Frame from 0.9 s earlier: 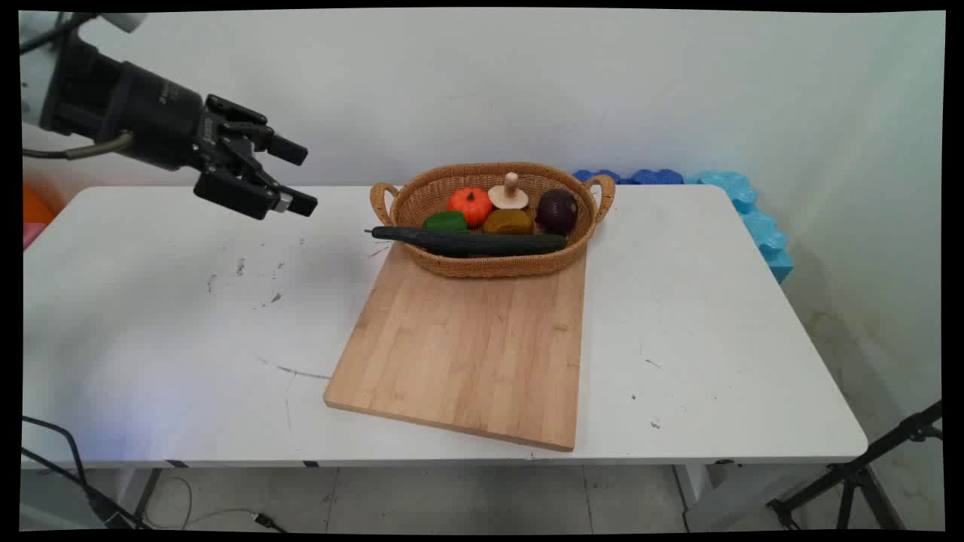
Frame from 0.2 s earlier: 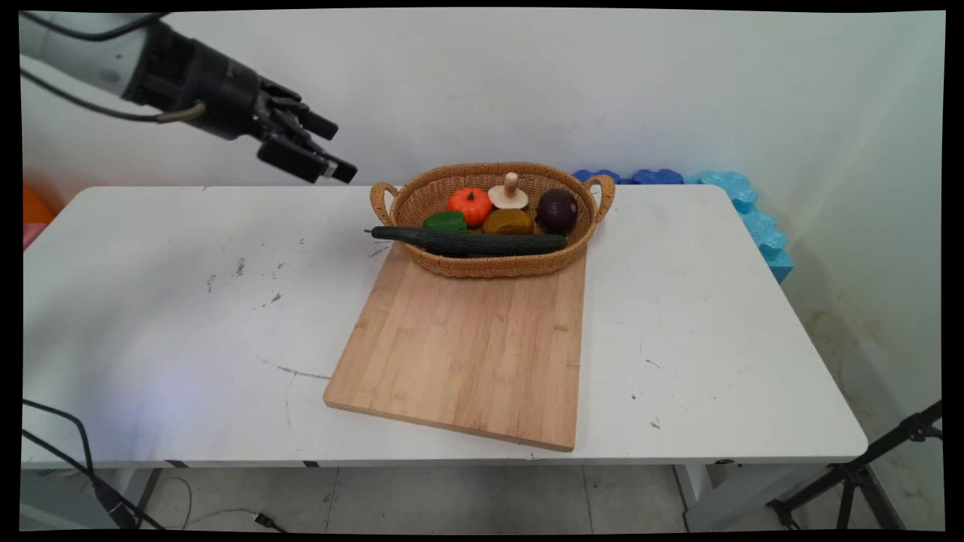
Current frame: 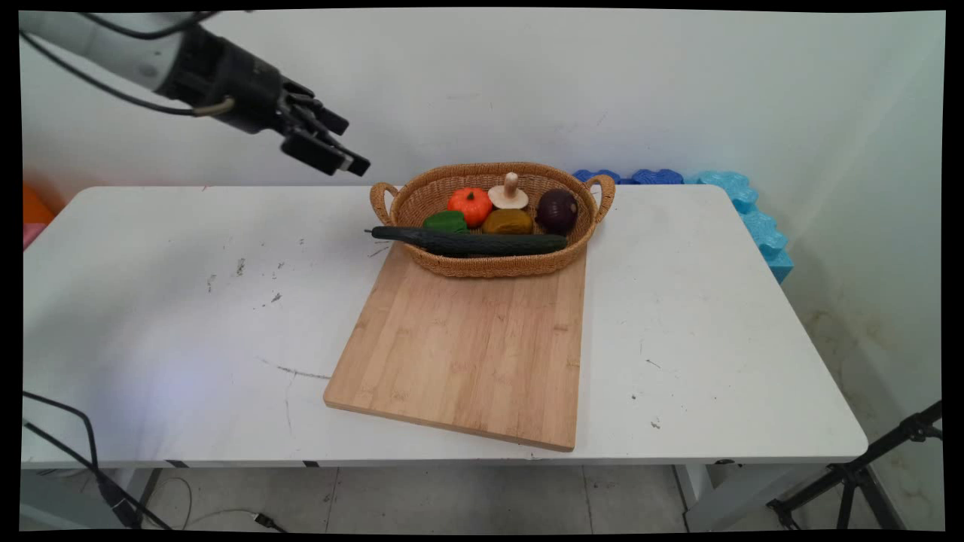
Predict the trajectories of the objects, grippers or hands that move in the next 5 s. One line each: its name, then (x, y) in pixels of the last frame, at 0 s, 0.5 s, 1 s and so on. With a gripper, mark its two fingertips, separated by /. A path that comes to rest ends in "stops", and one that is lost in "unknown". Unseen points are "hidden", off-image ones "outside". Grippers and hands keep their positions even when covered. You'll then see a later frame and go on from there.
long dark green cucumber: (468, 242) (468, 242) (468, 242) (468, 242) (468, 242) (468, 242) (471, 242) (469, 238) (466, 209) (464, 194) (451, 224)
black two-finger gripper: (366, 167)/(345, 126) (404, 183)/(384, 144) (432, 202)/(414, 165) (459, 221)/(445, 187) (475, 238)/(465, 208) (483, 249)/(474, 219) (484, 249)/(478, 229) (482, 244)/(478, 227) (484, 212)/(480, 198) (485, 193)/(482, 180) (467, 225)/(466, 208)

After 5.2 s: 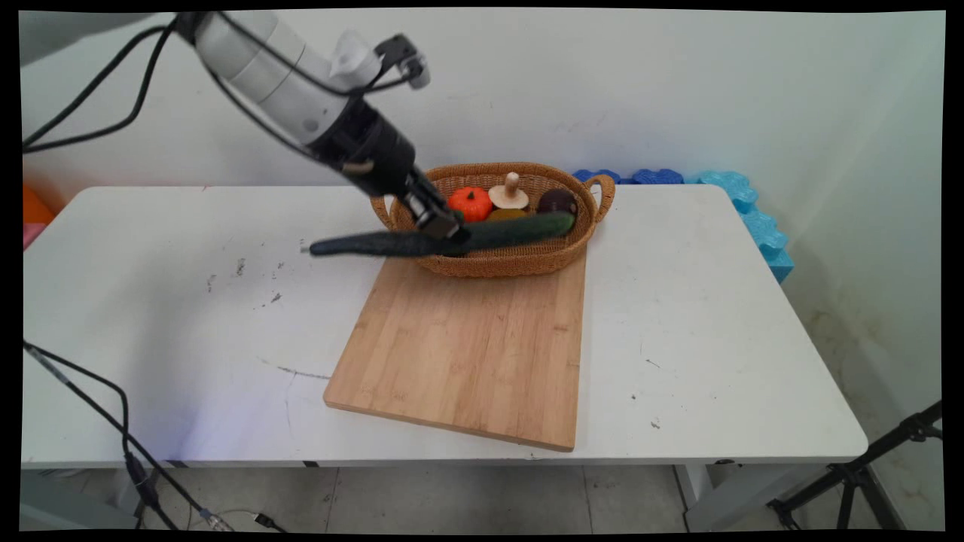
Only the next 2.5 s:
long dark green cucumber: (444, 239) (429, 299) (427, 339) (429, 359) (432, 367) (429, 369)
black two-finger gripper: (458, 242)/(458, 223) (444, 301)/(446, 283) (440, 343)/(445, 325) (441, 365)/(447, 347) (443, 375)/(449, 357) (447, 383)/(442, 338)

